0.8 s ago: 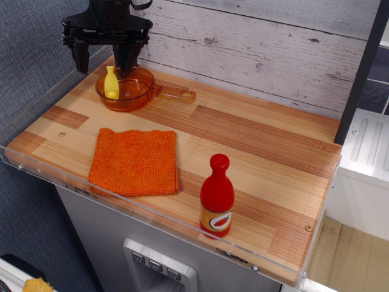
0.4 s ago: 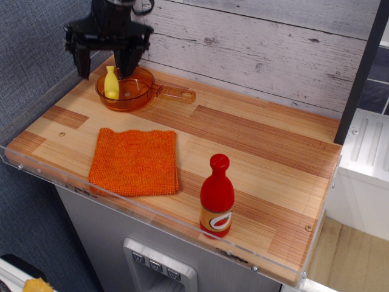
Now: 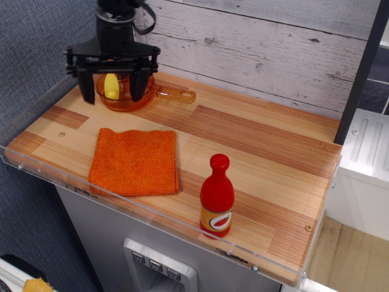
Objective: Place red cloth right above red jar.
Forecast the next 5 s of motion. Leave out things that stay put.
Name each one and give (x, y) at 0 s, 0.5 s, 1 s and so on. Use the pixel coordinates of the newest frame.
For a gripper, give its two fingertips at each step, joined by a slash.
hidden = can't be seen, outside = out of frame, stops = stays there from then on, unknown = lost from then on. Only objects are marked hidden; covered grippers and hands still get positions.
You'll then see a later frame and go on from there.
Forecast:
orange-red cloth: (136, 162) (136, 162) (136, 162) (146, 157) (175, 150) (207, 143) (236, 154) (258, 165) (271, 170) (275, 172) (274, 173)
black robot gripper: (92, 104)/(136, 102) (104, 132)/(132, 131) (116, 161)/(128, 160) (134, 166)/(141, 166) (164, 157)/(170, 158) (194, 149)/(200, 150) (222, 160)/(228, 162) (243, 172)/(250, 173) (257, 176)/(263, 178) (258, 175)/(271, 178) (246, 162)/(275, 166)

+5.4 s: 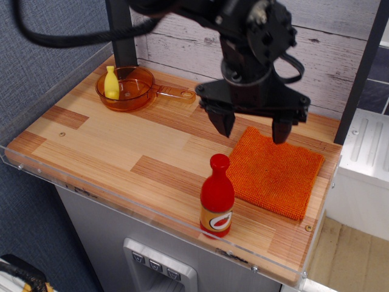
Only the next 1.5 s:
black robot gripper: (227, 137)/(277, 144) (192, 115)/(241, 118) (195, 101)/(240, 103) (199, 86)/(240, 89)

